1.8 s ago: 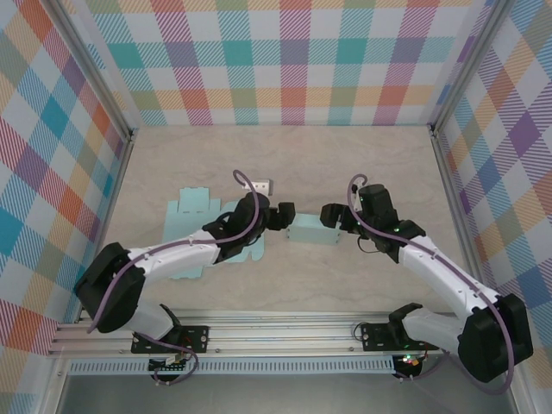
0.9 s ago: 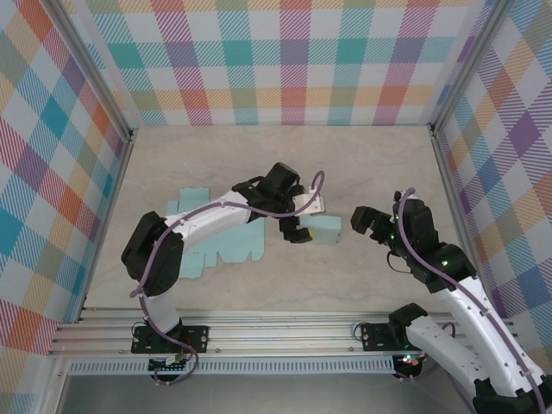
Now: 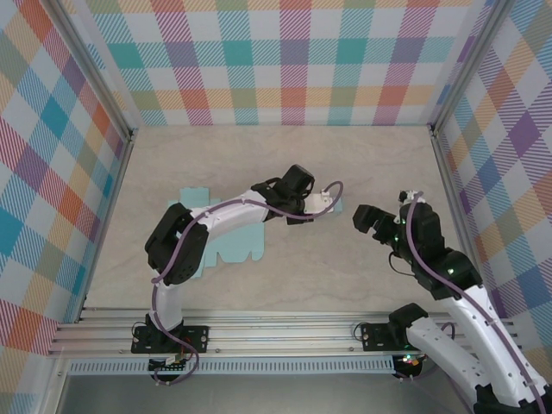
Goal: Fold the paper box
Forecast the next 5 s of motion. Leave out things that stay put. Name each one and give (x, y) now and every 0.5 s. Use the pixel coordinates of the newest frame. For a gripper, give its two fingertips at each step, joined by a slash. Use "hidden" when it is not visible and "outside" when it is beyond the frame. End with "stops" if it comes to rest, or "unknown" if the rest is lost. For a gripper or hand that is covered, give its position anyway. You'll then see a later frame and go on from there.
light blue folded paper box: (317, 201) (328, 194) (334, 192) stops
light blue die-cut box blank: (210, 232) (210, 232) (210, 232) (210, 232) (210, 232) (210, 232) (210, 232) (206, 231) (202, 228) (213, 220) (234, 207)
robot's left gripper: (310, 202)/(311, 214) (330, 181)/(332, 194) (322, 191)/(327, 220) (241, 187)/(273, 198) (177, 246)/(203, 229) (169, 266)/(185, 249) (176, 262)/(194, 247) (184, 257)/(196, 246) (193, 252)/(201, 244) (196, 249)/(212, 233) (194, 239)/(213, 220)
robot's right gripper: (360, 210)/(390, 221) (373, 207)/(400, 217) (373, 204)/(401, 216) (329, 202)/(355, 209) (268, 210)/(288, 211) (256, 210)/(270, 210) (257, 212)/(270, 213) (247, 213)/(257, 216) (241, 213)/(248, 216) (255, 223)/(255, 223) (274, 215)/(274, 215)

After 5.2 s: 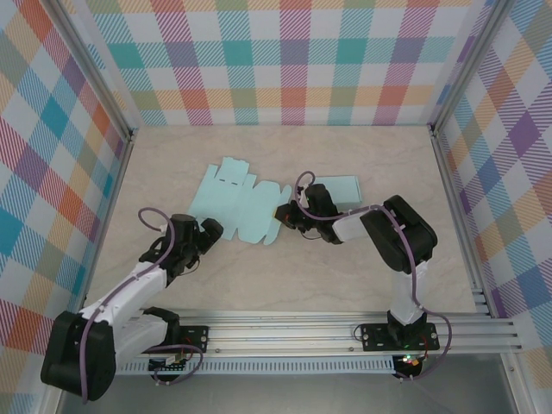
light blue die-cut box blank: (236, 204) (234, 205) (236, 206) (245, 206) (255, 206) (263, 216) (265, 218) (265, 218) (264, 217) stops
robot's left gripper: (197, 249)/(216, 228) (198, 250)/(210, 235) (201, 238)/(204, 236) (205, 214)/(205, 214) (213, 204)/(213, 204) (221, 210)/(222, 211) (223, 211)/(223, 212) (223, 211)/(223, 211) (221, 206)/(224, 209) (194, 155)/(224, 174) (221, 148)/(237, 178)
robot's right gripper: (273, 215)/(274, 215) (270, 216)/(270, 216) (272, 222)/(272, 222) (274, 226)/(285, 231) (298, 210)/(319, 211) (312, 189)/(330, 183) (300, 171)/(310, 165) (296, 172)/(301, 169) (296, 171)/(296, 171) (290, 178)/(290, 178) (287, 180)/(287, 180)

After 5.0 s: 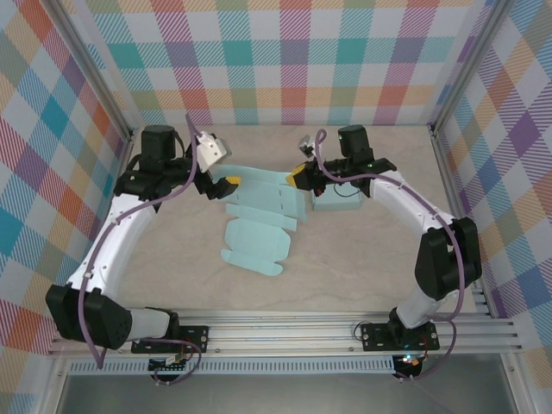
light blue die-cut box blank: (260, 217) (258, 217) (260, 220) (266, 225) (282, 232) (290, 236) (292, 233) (294, 230) (295, 231) (298, 230) (300, 229)
robot's left gripper: (221, 148)/(237, 178) (229, 156)/(238, 181) (229, 170)/(230, 173) (241, 192)/(241, 193) (260, 200)/(260, 200) (270, 205)/(270, 205) (274, 199)/(274, 199) stops
robot's right gripper: (287, 180)/(287, 180) (285, 179)/(285, 179) (284, 176)/(284, 176) (292, 184)/(298, 179) (313, 184)/(322, 184) (312, 200)/(327, 203) (307, 201)/(323, 207) (309, 197)/(311, 198) (312, 202)/(321, 206) (353, 204)/(363, 210) (364, 204)/(372, 208)

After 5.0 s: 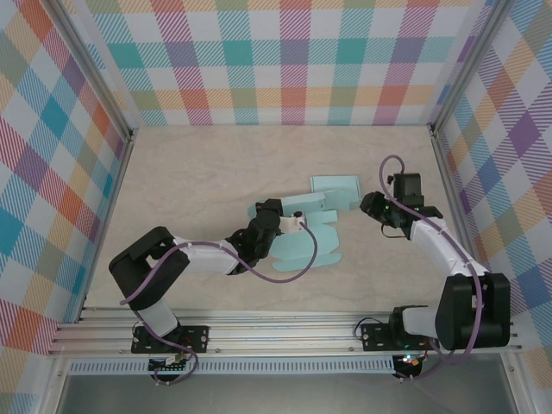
light blue die-cut box blank: (300, 229) (301, 229) (301, 229) (300, 229) (298, 229) (303, 232) (308, 233) (312, 233) stops
robot's left gripper: (278, 200)/(278, 200) (279, 201)/(279, 202) (279, 201)/(279, 201) (279, 201)/(279, 201) (278, 202)/(278, 203) (280, 204)/(280, 204) (286, 200)/(286, 200) (295, 203)/(295, 203) stops
robot's right gripper: (364, 204)/(372, 208) (336, 222)/(343, 225) (331, 209)/(341, 213) (329, 210)/(334, 212) (316, 210)/(322, 213) (330, 214)/(339, 217) (371, 196)/(378, 201) (358, 190)/(363, 193) (350, 199)/(354, 202) (348, 212)/(352, 215) (344, 217)/(350, 221)

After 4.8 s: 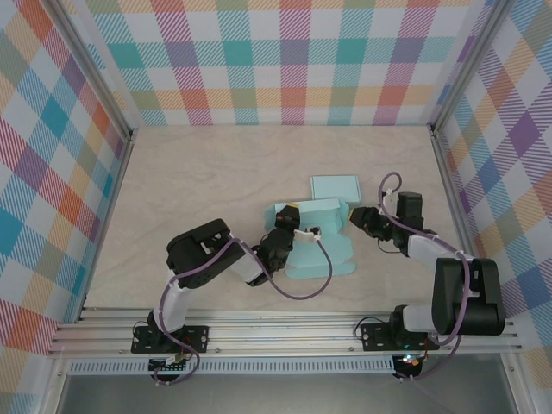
light blue die-cut box blank: (314, 236) (313, 235) (313, 233) (314, 230) (312, 229) (311, 231) (310, 232) (308, 232) (306, 233) (303, 232) (297, 230)
robot's left gripper: (294, 205)/(294, 205) (294, 205)/(294, 205) (294, 204)/(294, 204) (294, 202)/(294, 203) (274, 180)/(290, 199) (213, 187)/(248, 189) (235, 204)/(266, 201) (241, 211)/(270, 209) (251, 207)/(278, 204) (246, 211)/(269, 206) (228, 225)/(250, 217)
robot's right gripper: (348, 216)/(353, 219) (336, 220)/(344, 222) (331, 217)/(340, 217) (334, 212)/(336, 212) (335, 210)/(336, 210) (335, 209)/(336, 209) (333, 210)/(334, 210) (333, 210)/(334, 210) (329, 211)/(331, 210) (328, 212)/(329, 212) (321, 212)/(323, 211)

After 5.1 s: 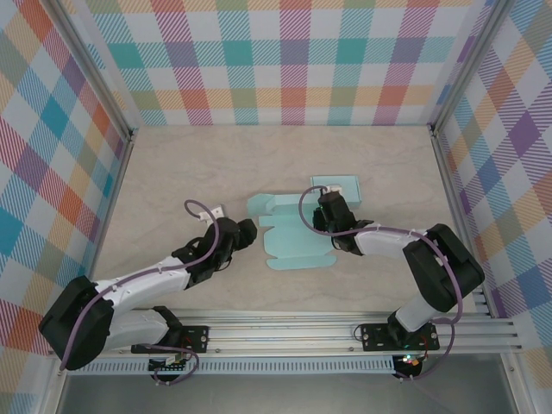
robot's left gripper: (230, 232)/(249, 224) (246, 238)/(260, 232) (257, 225)/(265, 221) (259, 220)/(264, 218) (267, 216)/(269, 215) (273, 218)/(276, 217) (269, 222)/(285, 216) (233, 228)/(256, 223) (198, 216)/(220, 210) (208, 211)/(224, 207) (235, 213)/(247, 212)
robot's right gripper: (321, 211)/(322, 211) (320, 211)/(321, 211) (318, 211)/(319, 211) (316, 213)/(317, 213) (315, 215)/(317, 215) (317, 216)/(318, 216) (313, 215)/(314, 215) stops

